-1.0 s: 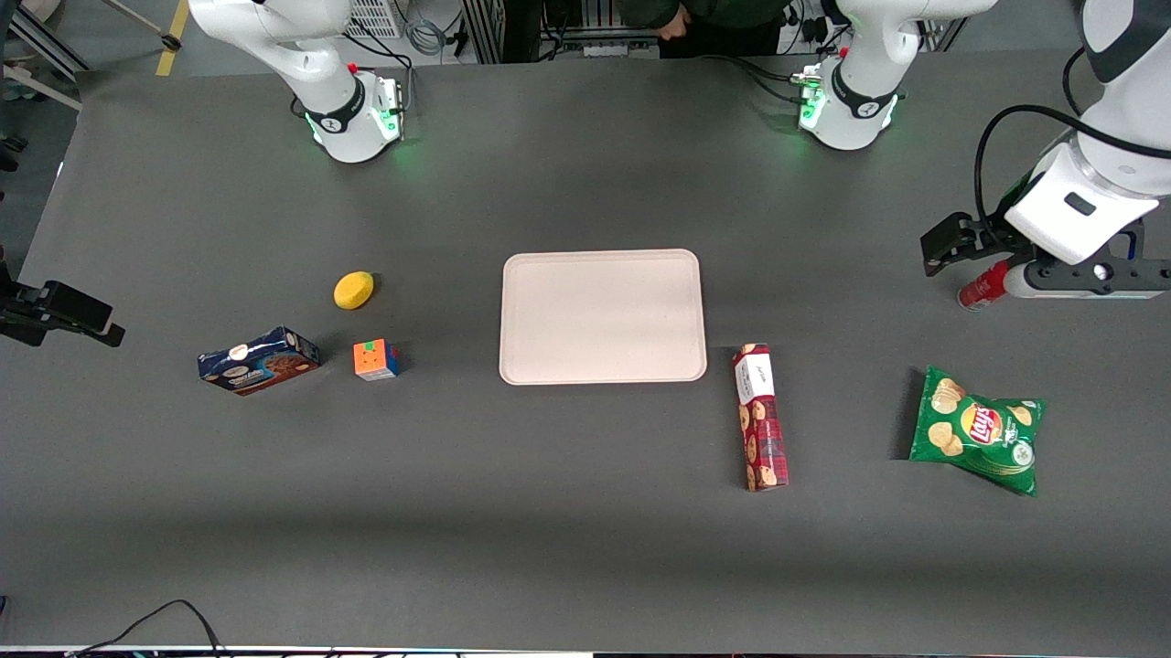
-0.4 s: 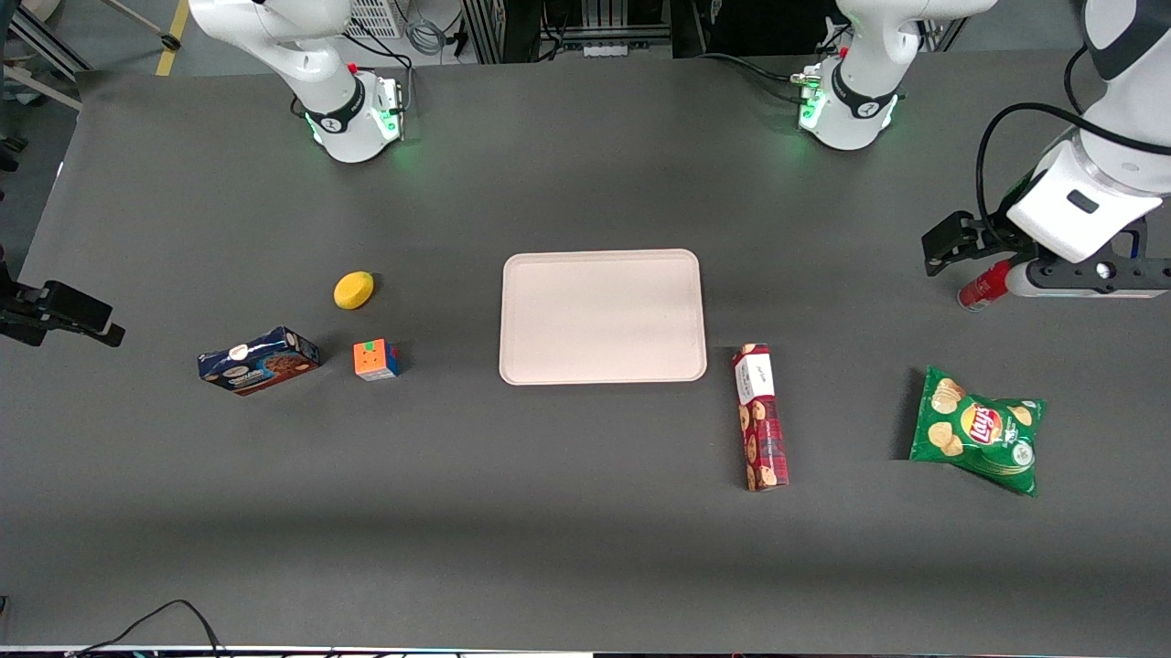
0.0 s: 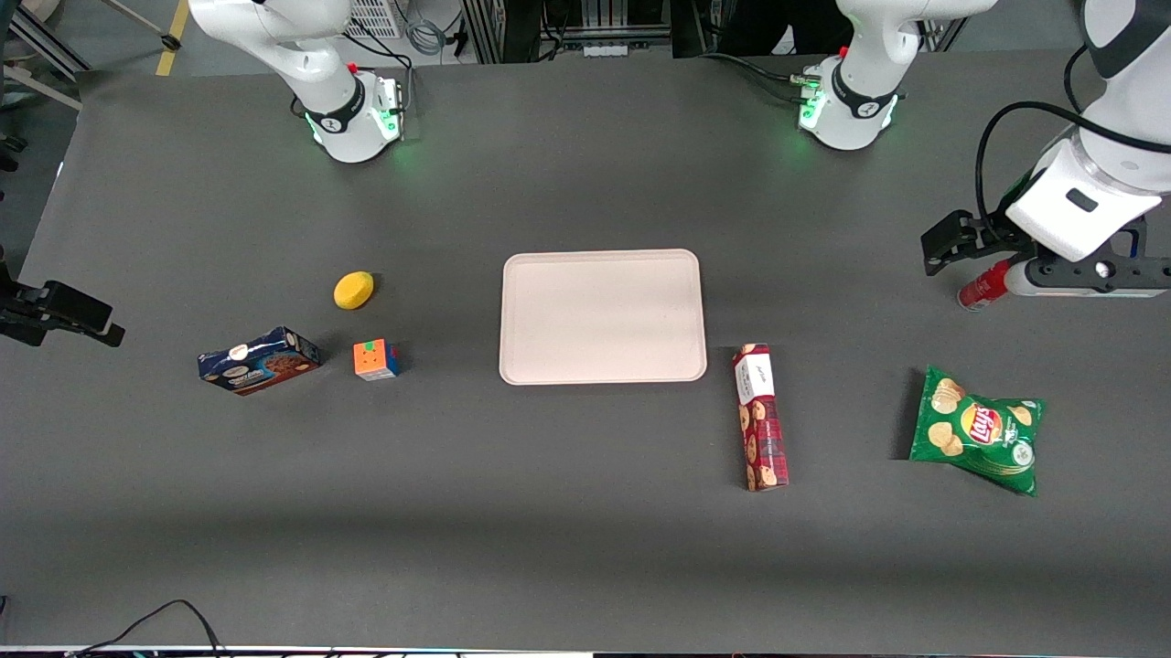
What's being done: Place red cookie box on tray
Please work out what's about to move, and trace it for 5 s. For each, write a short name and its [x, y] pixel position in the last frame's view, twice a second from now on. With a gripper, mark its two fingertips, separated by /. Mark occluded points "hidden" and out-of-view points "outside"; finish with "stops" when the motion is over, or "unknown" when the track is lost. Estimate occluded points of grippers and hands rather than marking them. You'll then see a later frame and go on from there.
red cookie box: [759, 417] [759, 417] [759, 417] [759, 417] [759, 417] [759, 417] [759, 417] [759, 417] [757, 417] [756, 417] [739, 397]
gripper: [929, 269]/[1006, 269] [929, 268]/[1006, 269] [927, 268]/[1004, 268] [924, 267]/[1002, 268] [904, 276]/[979, 278] [809, 331]/[872, 330] [774, 376]/[829, 376] [748, 396]/[799, 395] [736, 407]/[785, 408] [745, 411]/[767, 410] [753, 404]/[765, 404]

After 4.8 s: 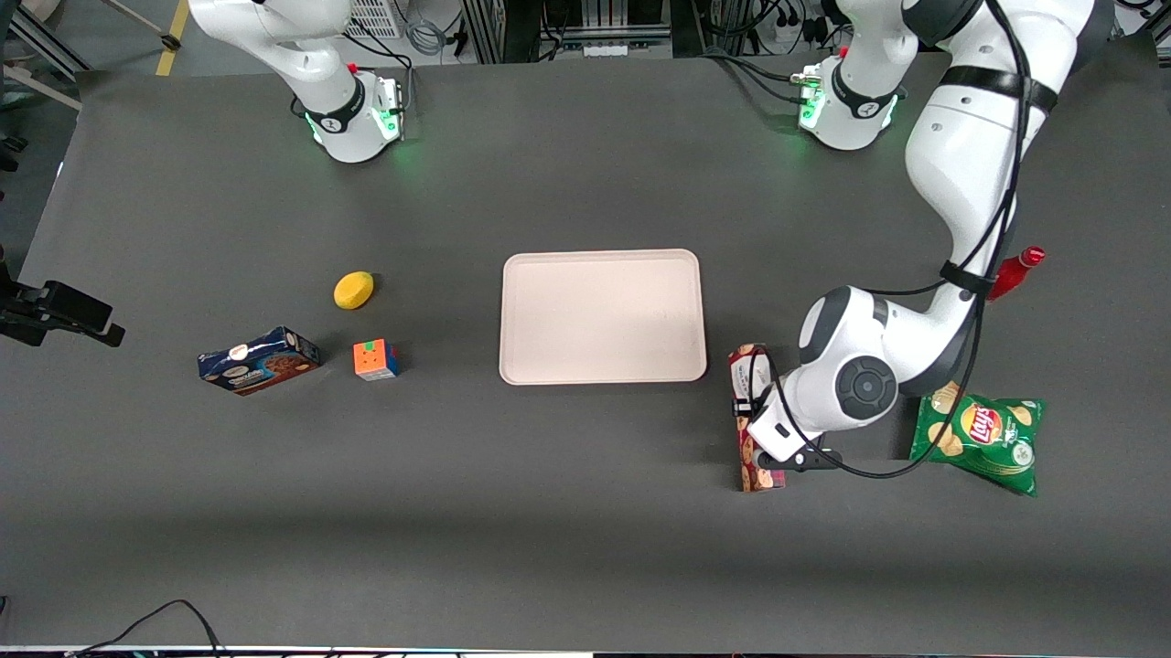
red cookie box: [756, 417] [720, 375] [685, 334] [672, 321] [675, 311] stops
gripper: [748, 411]/[759, 411] [735, 378]/[746, 377] [678, 326]/[689, 324] [658, 312]/[669, 312] [665, 306]/[675, 306] [663, 305]/[680, 305] [659, 315]/[710, 313] [704, 299]/[765, 298] [879, 290]/[951, 286] [930, 269]/[1003, 265] [929, 267]/[1002, 264]

